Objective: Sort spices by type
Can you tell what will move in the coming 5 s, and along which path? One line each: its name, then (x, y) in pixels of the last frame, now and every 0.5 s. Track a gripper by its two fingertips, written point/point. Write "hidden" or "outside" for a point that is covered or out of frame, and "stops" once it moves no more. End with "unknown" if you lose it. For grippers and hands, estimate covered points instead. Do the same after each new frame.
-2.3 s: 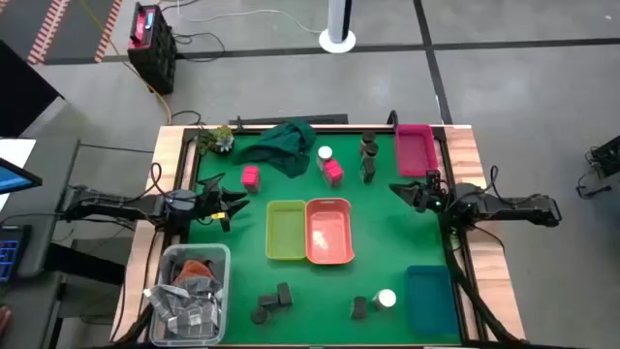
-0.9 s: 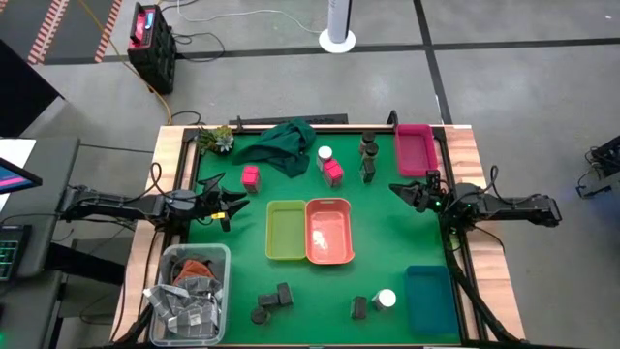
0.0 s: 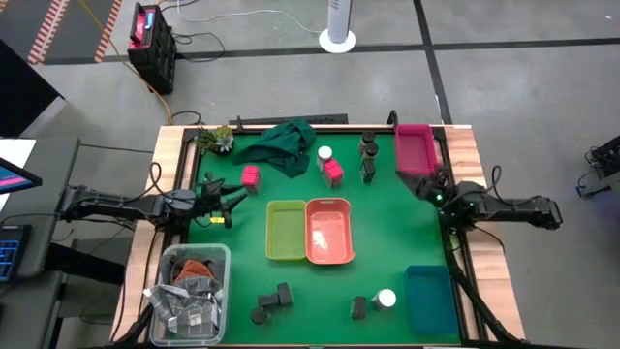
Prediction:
robot's left gripper: (245, 189)/(248, 195) (246, 188)/(247, 188) (240, 176)/(241, 178) (231, 168)/(237, 173) (237, 176)/(246, 180) (245, 169)/(255, 174) (236, 165)/(246, 169) (231, 164)/(241, 167) stops
robot's right gripper: (398, 168)/(398, 168) (404, 161)/(402, 159) (375, 154)/(380, 148) (343, 156)/(351, 141) (327, 172)/(335, 157) (325, 166)/(334, 150) (319, 157)/(327, 143) (319, 152)/(327, 139) (317, 161)/(329, 143) (319, 160)/(328, 149) (318, 158)/(326, 148)

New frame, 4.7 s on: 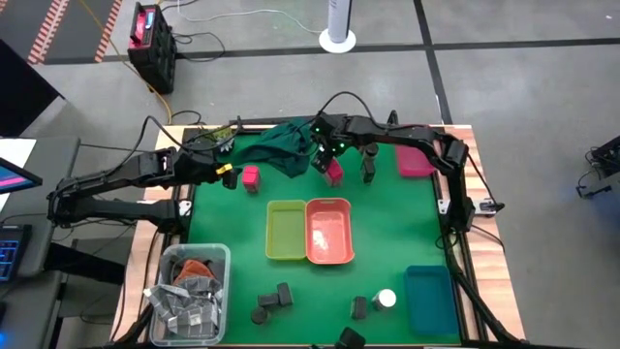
white-lidded round spice jar: (322, 156) (317, 147) (307, 179) (297, 211) (289, 234) (291, 238) stops
robot's left gripper: (232, 166)/(241, 169) (231, 165)/(241, 169) (231, 166)/(241, 170) (229, 167)/(239, 171) (229, 167)/(239, 171) (229, 167)/(239, 172) (229, 168)/(239, 172) (238, 184)/(243, 193) (239, 182)/(242, 193) (238, 179)/(242, 189) (237, 177)/(242, 187)
robot's right gripper: (320, 159)/(327, 150) (311, 153)/(318, 142) (291, 219)/(288, 204) (285, 235)/(283, 219) (287, 238)/(286, 222) (286, 239)/(284, 217) (326, 264)/(322, 241) (354, 291)/(370, 269) (378, 310)/(396, 288) (386, 314)/(401, 291) (383, 306)/(392, 289)

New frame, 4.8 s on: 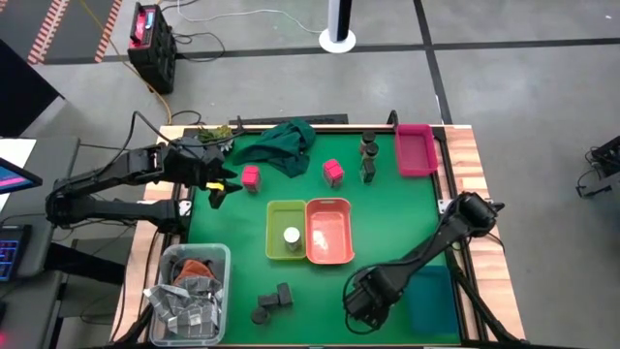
white-lidded round spice jar: hidden hidden hidden (325, 192) (304, 204) (298, 209) stops
robot's left gripper: (237, 177)/(242, 187) (237, 174)/(242, 184) (238, 177)/(243, 186) (232, 161)/(241, 166) (221, 157)/(230, 159) (214, 157)/(222, 161) stops
robot's right gripper: (382, 311)/(394, 291) (385, 299)/(391, 285) (390, 243)/(400, 231) (341, 197)/(345, 184) (309, 206)/(307, 191) (281, 215)/(281, 200) (292, 215)/(293, 202) (303, 218)/(302, 204) stops

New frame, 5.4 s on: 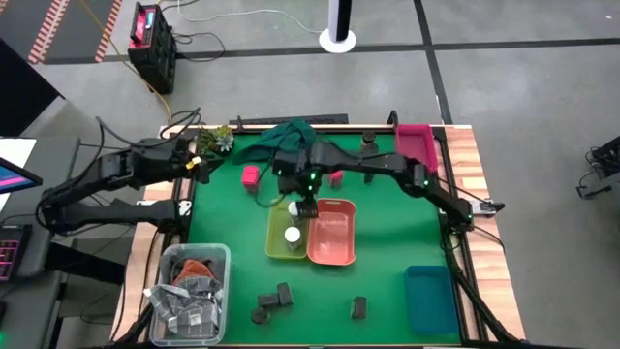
pink-lidded square spice jar: (332, 173) (332, 173) (332, 173) (332, 173) (332, 173) (332, 173) (332, 173) (333, 174) (333, 173) (324, 181) (319, 226)
robot's left gripper: (216, 158)/(225, 161) (221, 159)/(230, 162) (218, 159)/(227, 163) (219, 161)/(228, 165) (220, 161)/(228, 165) (220, 162)/(228, 166) (221, 163)/(228, 167) (221, 162)/(229, 167) (222, 162)/(230, 167) (218, 155)/(227, 159) (232, 160)/(239, 164)
robot's right gripper: (301, 207)/(301, 192) (321, 163)/(328, 150) (324, 169)/(338, 152) (323, 165)/(339, 149) (333, 173)/(350, 160) (329, 177)/(346, 164) (325, 176)/(343, 164) (326, 178)/(338, 167) (327, 172)/(335, 163) (323, 195)/(326, 181) (314, 238)/(317, 223)

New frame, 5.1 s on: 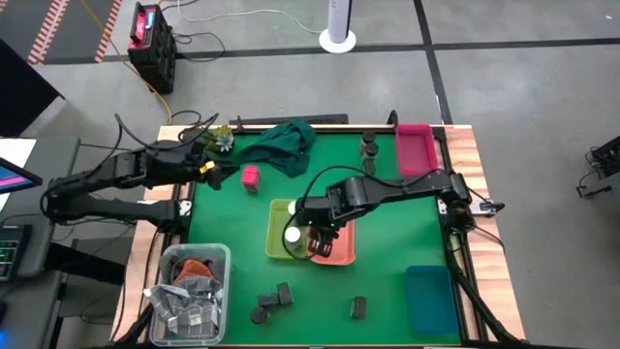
pink-lidded square spice jar: (318, 235) (343, 190) (371, 142) (395, 122) (418, 130) (418, 129) (412, 144) (410, 147) stops
robot's left gripper: (232, 164)/(239, 169) (236, 176)/(241, 183) (235, 170)/(241, 177) (231, 167)/(238, 174) stops
robot's right gripper: (317, 234)/(323, 219) (338, 195)/(348, 183) (360, 135)/(373, 126) (387, 119)/(399, 112) (411, 130)/(418, 119) (412, 131)/(420, 121) (406, 148)/(419, 143) (403, 146)/(416, 143) (402, 144)/(415, 142) stops

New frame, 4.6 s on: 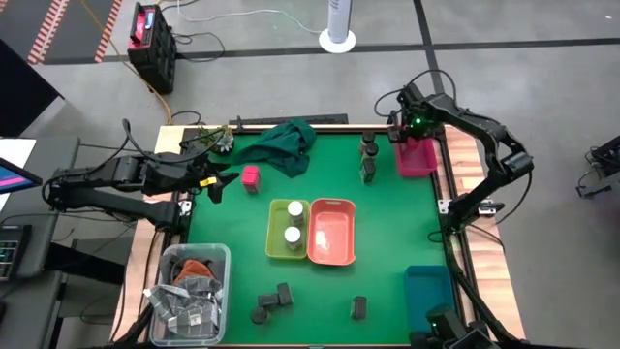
pink-lidded square spice jar: (251, 178) (251, 178) (251, 178) (251, 178) (251, 178) (251, 178) (250, 180) (249, 183) (246, 188) (244, 193) (245, 194)
robot's left gripper: (232, 166)/(239, 173) (232, 166)/(239, 173) (232, 167)/(239, 175) (232, 168)/(239, 175) (237, 171)/(248, 177) (238, 169)/(255, 178) (240, 173)/(258, 180) (249, 172)/(267, 176) (238, 167)/(257, 174) (229, 183)/(249, 187) (233, 189)/(254, 189)
robot's right gripper: (401, 141)/(416, 139) (401, 142)/(416, 140) (399, 143)/(418, 139) (371, 133)/(389, 124) (337, 139)/(355, 128) (324, 174)/(343, 162) (321, 182)/(339, 168) (312, 156)/(326, 137) (313, 149)/(326, 130) (311, 139)/(326, 122) (309, 146)/(323, 127)

